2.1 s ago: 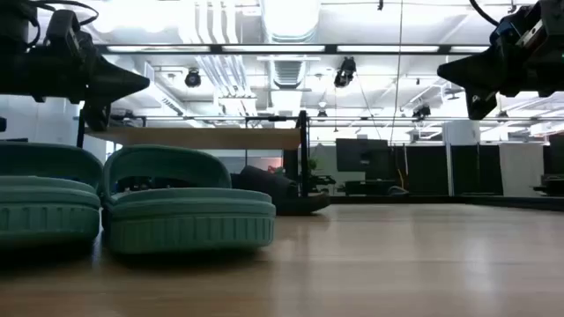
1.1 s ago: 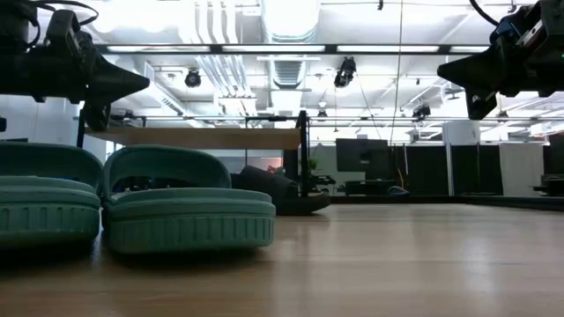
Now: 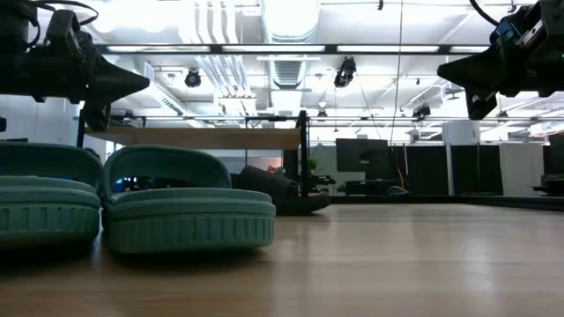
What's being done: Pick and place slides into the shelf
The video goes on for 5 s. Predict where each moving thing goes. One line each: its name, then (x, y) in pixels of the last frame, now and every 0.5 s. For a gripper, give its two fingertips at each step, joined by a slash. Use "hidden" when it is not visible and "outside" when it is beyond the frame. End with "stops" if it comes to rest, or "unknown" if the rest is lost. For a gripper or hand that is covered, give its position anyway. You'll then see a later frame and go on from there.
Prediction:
robot's right gripper: (437, 73)/(437, 73) (437, 73)/(437, 73) (437, 71)/(437, 71) (437, 71)/(437, 71) (437, 71)/(437, 71) (437, 71)/(437, 71) (437, 71)/(437, 71) (437, 71)/(437, 71) (439, 47)/(439, 47) outside outside

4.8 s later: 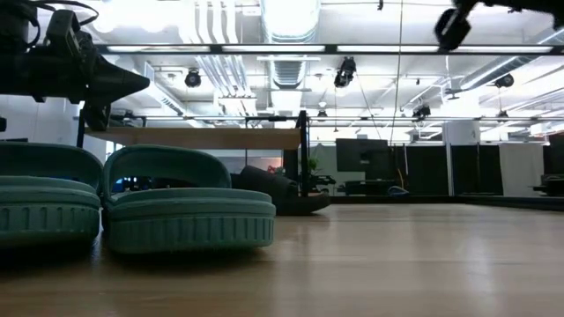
black slide sandal: (247, 191) (247, 191) (247, 191) (247, 191) (247, 191) (247, 191) (247, 191) (247, 191) (247, 191) (247, 191) (259, 191)
black slide sandal: (255, 193) (255, 193) (255, 193) (255, 193) (255, 193) (255, 193) (255, 193) (255, 193) (255, 193) (255, 193) (269, 193)
robot's left gripper: (146, 89)/(146, 89) (146, 89)/(146, 89) (146, 65)/(146, 65) (133, 15)/(133, 15) (166, 35)/(166, 35) (150, 124)/(150, 124) (137, 135)/(150, 125) (135, 170)/(156, 154) (141, 186)/(159, 167) (159, 184)/(174, 164) (179, 180)/(187, 170)
robot's right gripper: outside outside outside outside outside outside outside/(350, 10) (350, 11)/(364, 32) stops

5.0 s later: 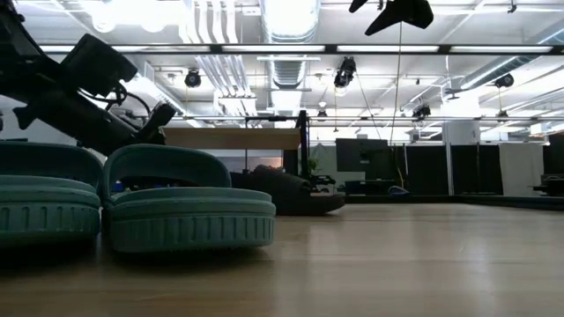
black slide sandal: (259, 191) (263, 109) (267, 26) (224, 21) (233, 61) (230, 58) (228, 29) (214, 67) (214, 104) (219, 114) (219, 114)
black slide sandal: (269, 193) (286, 173) (302, 154) (273, 191) stops
robot's left gripper: (179, 180)/(187, 170) (218, 69)/(219, 64) outside outside (247, 28)/(248, 31) (228, 23)/(229, 24) outside (226, 38)/(227, 40) (235, 64)/(241, 68) (234, 36)/(244, 34) (197, 50)/(197, 50)
robot's right gripper: (350, 15)/(365, 35) (354, 18)/(368, 36) (363, 13)/(375, 31) (367, 15)/(379, 32) (373, 21)/(385, 36) (376, 23)/(387, 38) (375, 19)/(384, 35) (374, 20)/(384, 35) (374, 20)/(384, 35) (373, 16)/(384, 34) (325, 44)/(332, 54)

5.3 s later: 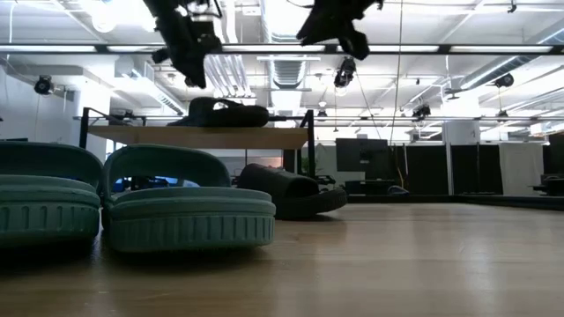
black slide sandal: (219, 114) (219, 113) (220, 113) (217, 113) (204, 114) (204, 114) (204, 114) (203, 114) (200, 114) (203, 111) (217, 108)
robot's left gripper: (204, 88)/(204, 88) (205, 118)/(206, 118) (203, 132)/(203, 132) (193, 118)/(193, 118) (188, 113)/(188, 113) (191, 102)/(191, 102) (183, 99)/(183, 99) (173, 85)/(173, 85) (168, 86)/(168, 86) (164, 94)/(164, 94) (167, 97)/(167, 97)
robot's right gripper: (293, 43)/(295, 46) (274, 68)/(275, 70) (264, 75)/(265, 77) (259, 114)/(260, 115) (265, 115)/(265, 116) (260, 96)/(262, 101) (239, 97)/(249, 113) (227, 104)/(238, 120) (230, 105)/(233, 110) (232, 102)/(232, 102) (254, 71)/(254, 71)

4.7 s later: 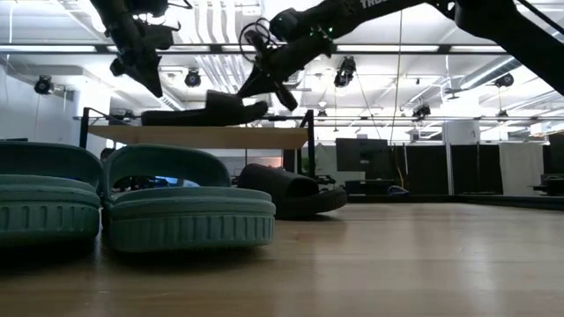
black slide sandal: (205, 110) (225, 107) (231, 109) (234, 118) (234, 118) (234, 118) (237, 117) (239, 117) (237, 117) (238, 116) (241, 115)
robot's left gripper: (161, 96)/(161, 96) (178, 97)/(178, 97) (196, 122)/(196, 122) (195, 119)/(195, 119) (194, 120)/(194, 120) (195, 120)/(195, 120) (197, 121)/(197, 121) (220, 103)/(220, 103) (208, 107)/(208, 107) (210, 120)/(210, 120) (217, 115)/(217, 115)
robot's right gripper: (241, 93)/(241, 93) (263, 76)/(263, 76) (266, 93)/(266, 93) (264, 99)/(264, 99) (281, 95)/(283, 99) (271, 114)/(273, 116) (266, 129)/(268, 131) (264, 125)/(266, 126) (272, 129)/(274, 130) (269, 128)/(271, 128) (267, 128)/(268, 129)

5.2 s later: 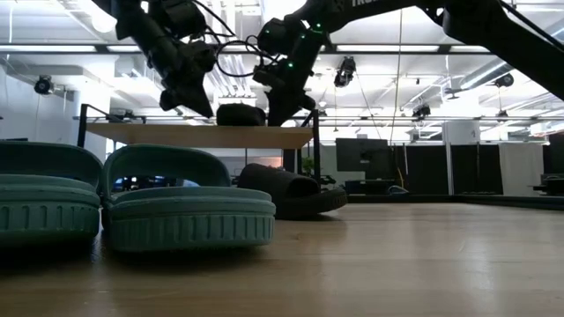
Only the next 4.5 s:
robot's left gripper: (212, 115)/(213, 115) (186, 88)/(186, 88) (149, 105)/(149, 105) (139, 130)/(139, 130) (153, 135)/(154, 135) (158, 131)/(158, 131) (180, 83)/(180, 83) (187, 92)/(188, 90) (232, 110)/(240, 94) (255, 155)/(267, 142)
robot's right gripper: (271, 130)/(273, 131) (277, 92)/(279, 94) (284, 96)/(285, 98) (295, 107)/(296, 108) (301, 113)/(302, 114) (303, 108)/(304, 110) (297, 66)/(298, 68) (338, 50)/(341, 54) (379, 10)/(382, 20) (415, 16)/(417, 27)

